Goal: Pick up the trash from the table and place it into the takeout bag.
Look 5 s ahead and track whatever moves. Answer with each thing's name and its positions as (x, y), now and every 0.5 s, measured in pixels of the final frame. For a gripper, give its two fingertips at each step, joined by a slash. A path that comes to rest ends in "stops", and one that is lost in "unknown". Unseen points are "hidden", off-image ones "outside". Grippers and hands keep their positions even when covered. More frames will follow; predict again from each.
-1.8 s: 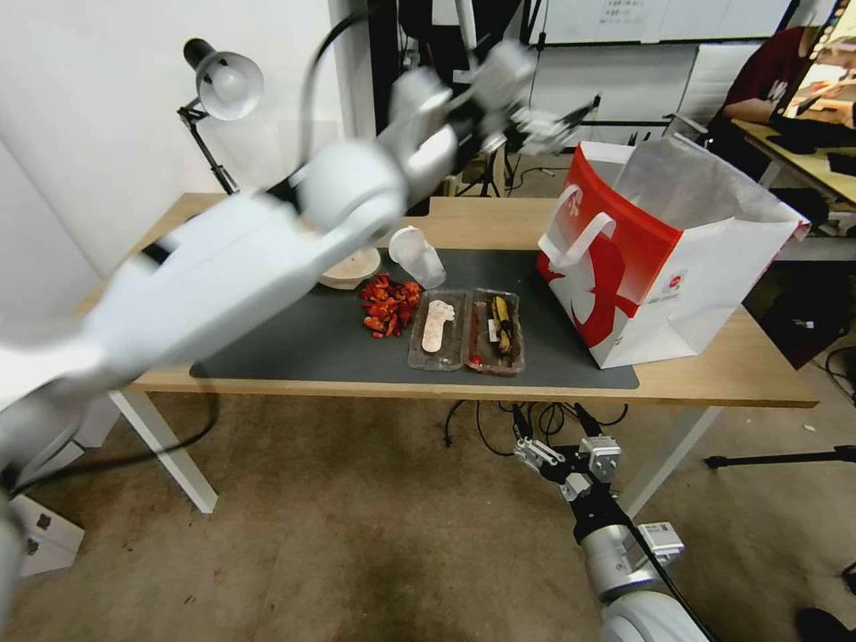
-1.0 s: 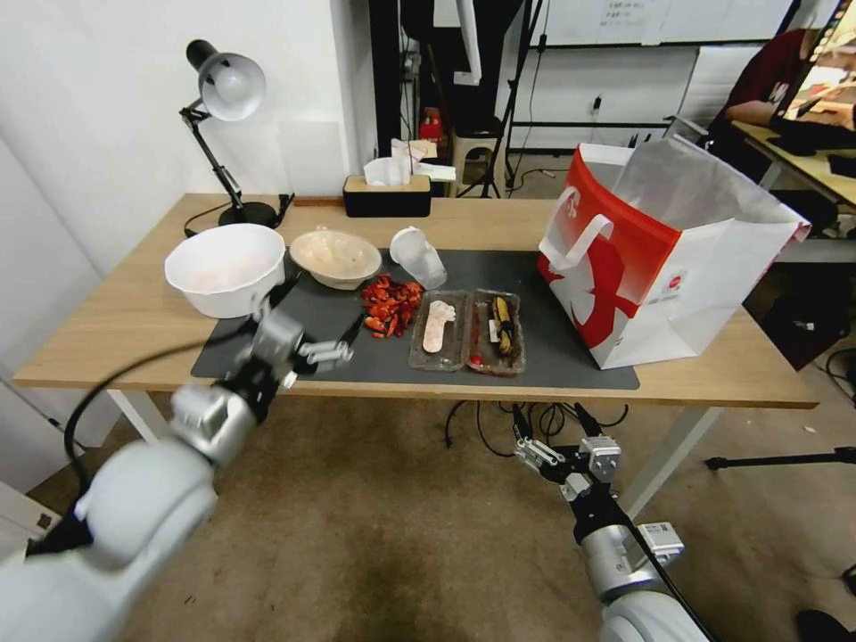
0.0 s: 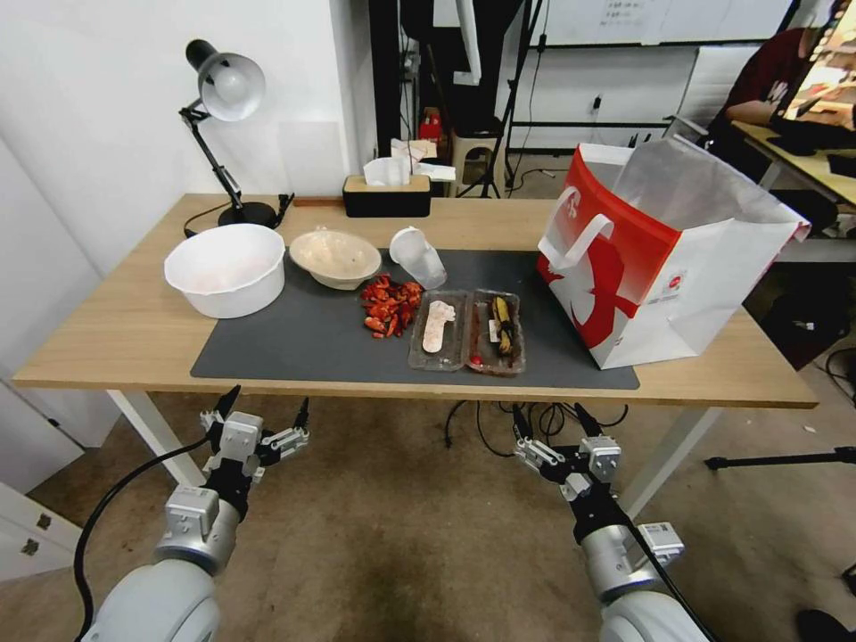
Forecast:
robot's left gripper: (241, 386)/(307, 398) (240, 383)/(306, 395) (240, 373)/(306, 385) (282, 251)/(345, 267) (368, 212)/(423, 217) (407, 219)/(457, 215) (393, 248)/(440, 246) (396, 259)/(442, 256) (396, 262)/(441, 257) (404, 263)/(429, 260) (416, 255)/(419, 254)

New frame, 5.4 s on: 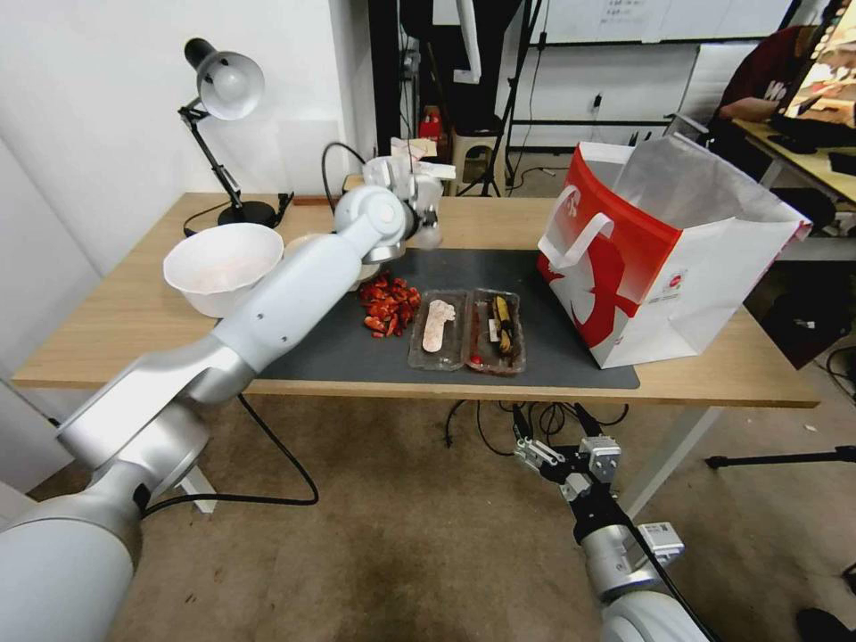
clear plastic cup with white lid: (421, 210) (516, 39) (633, 54) (654, 107) (668, 136) hidden hidden hidden hidden hidden hidden
robot's left gripper: (430, 219)/(432, 219) (514, 64)/(515, 64) (628, 63)/(629, 64) (640, 141)/(641, 142) (650, 162)/(650, 162) (664, 161)/(679, 180) (646, 107)/(694, 154) (487, 109)/(549, 152) (340, 217)/(401, 253) (272, 317)/(337, 337) (252, 376)/(317, 387)

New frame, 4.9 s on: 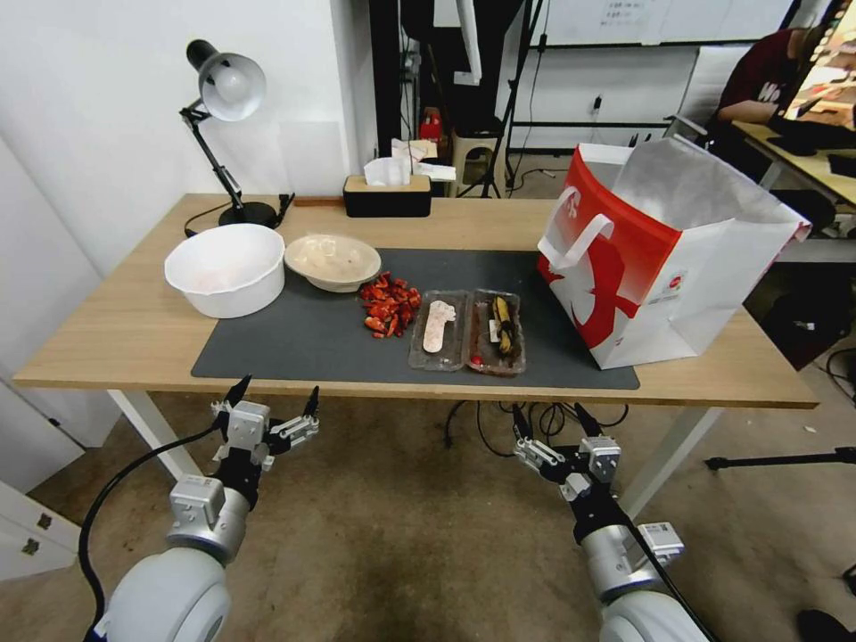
beige paper bowl: (333, 262) (333, 262) (333, 262) (333, 262) (333, 262) (333, 262) (333, 262) (344, 259) (355, 242) (433, 202) (555, 150)
robot's left gripper: (252, 375)/(317, 386) (250, 382)/(315, 391) (253, 386)/(317, 394) (262, 298)/(314, 282) (306, 290)/(343, 255) (307, 292)/(342, 258) (318, 292)/(351, 261) (324, 284)/(338, 270) (336, 270)/(337, 270) (340, 192)/(340, 192) (440, 100)/(440, 100)

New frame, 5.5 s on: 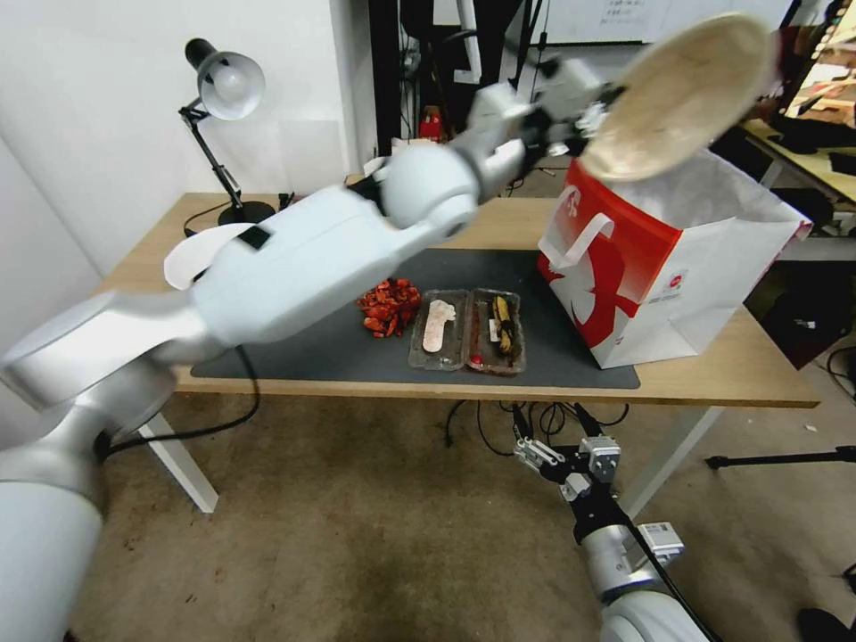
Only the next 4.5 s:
beige paper bowl: (677, 98) (706, 129) (679, 195) hidden hidden hidden hidden hidden hidden hidden
robot's left gripper: (628, 81)/(629, 82) (666, 112)/(666, 112) (663, 126)/(675, 140) (603, 84)/(653, 118) (407, 184)/(465, 215) (310, 302)/(370, 321) (239, 351)/(306, 355) (238, 381)/(304, 383) stops

